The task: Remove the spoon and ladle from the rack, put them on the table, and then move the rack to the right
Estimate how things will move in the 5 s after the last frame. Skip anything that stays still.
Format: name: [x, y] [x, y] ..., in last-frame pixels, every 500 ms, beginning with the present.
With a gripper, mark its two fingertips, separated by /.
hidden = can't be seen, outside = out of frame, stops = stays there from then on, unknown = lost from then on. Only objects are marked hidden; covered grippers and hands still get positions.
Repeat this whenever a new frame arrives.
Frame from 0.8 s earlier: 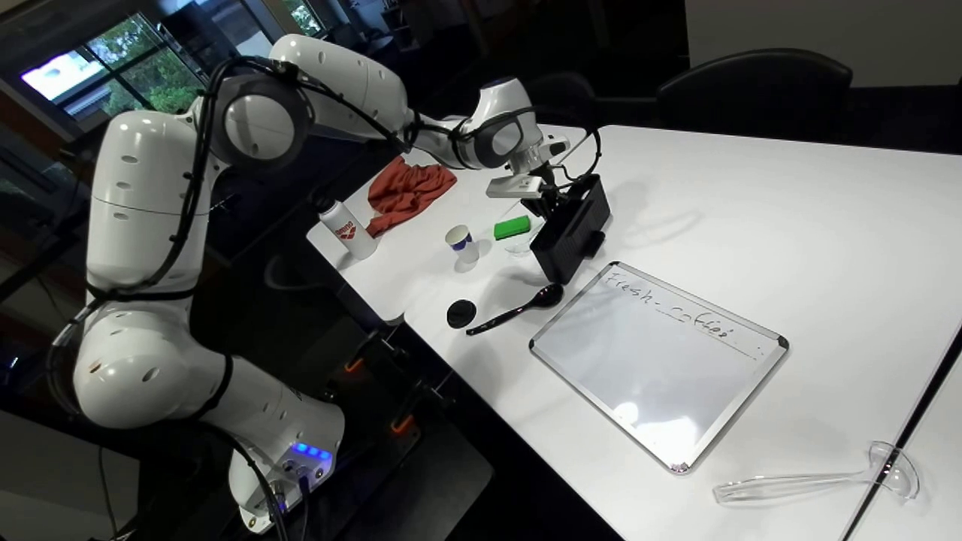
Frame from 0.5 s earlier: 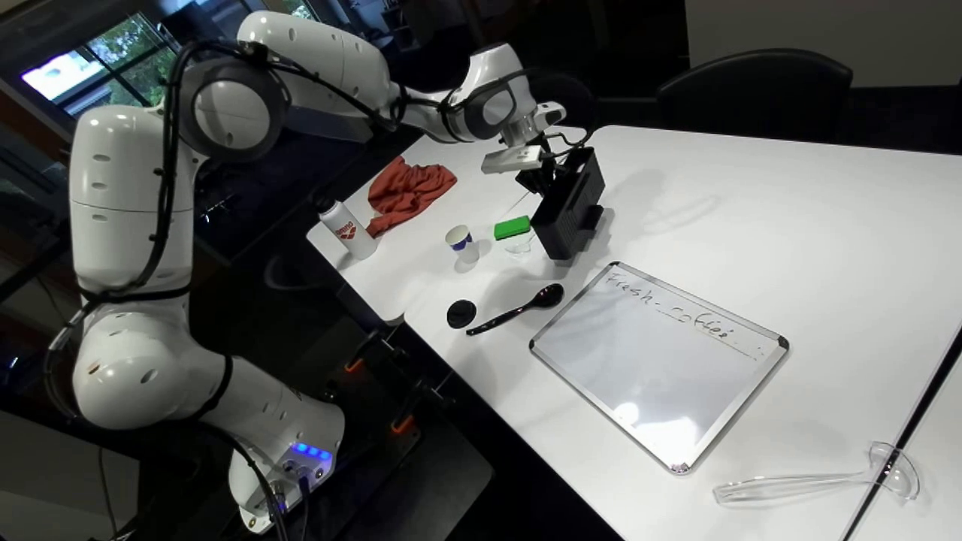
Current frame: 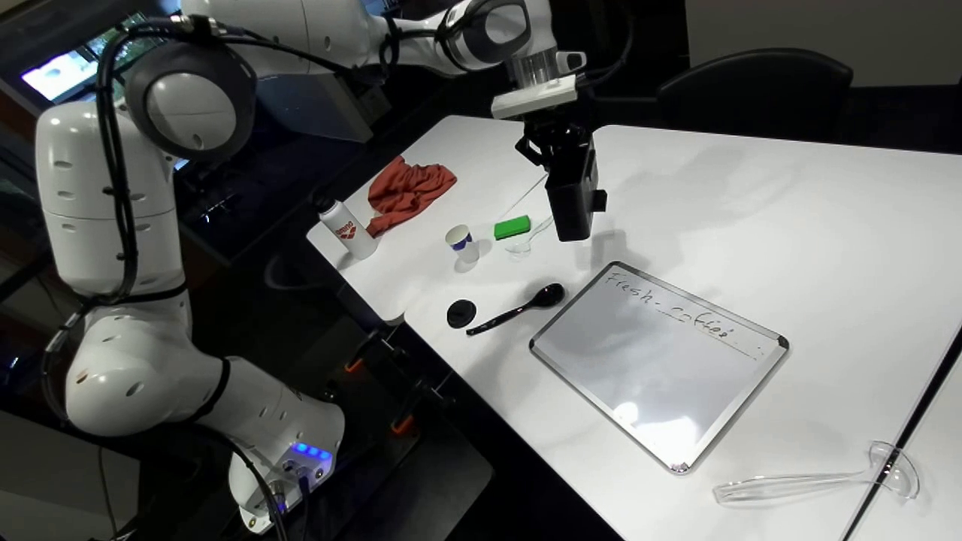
black rectangular utensil rack: [573, 186] [597, 189] [602, 189] [675, 189] [747, 196] [779, 213] [790, 229] [805, 244] [816, 261] [813, 279] [807, 294]
gripper: [561, 181]/[560, 182] [585, 184]/[584, 185] [584, 186]/[582, 186] [656, 172]/[654, 172] [727, 190]/[725, 191] [749, 207]/[746, 209] [756, 226]/[754, 227] [775, 238]/[772, 239] [788, 254]/[785, 255] [784, 273]/[782, 274] [779, 287]/[777, 288]

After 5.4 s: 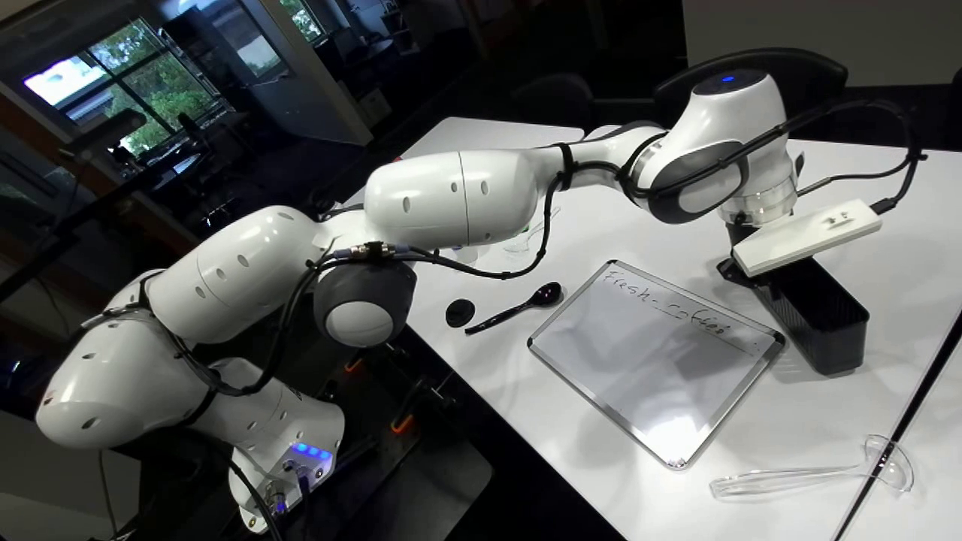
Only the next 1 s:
gripper: [778, 296]/[776, 296] [789, 292]/[770, 299] [812, 243]/[756, 266]

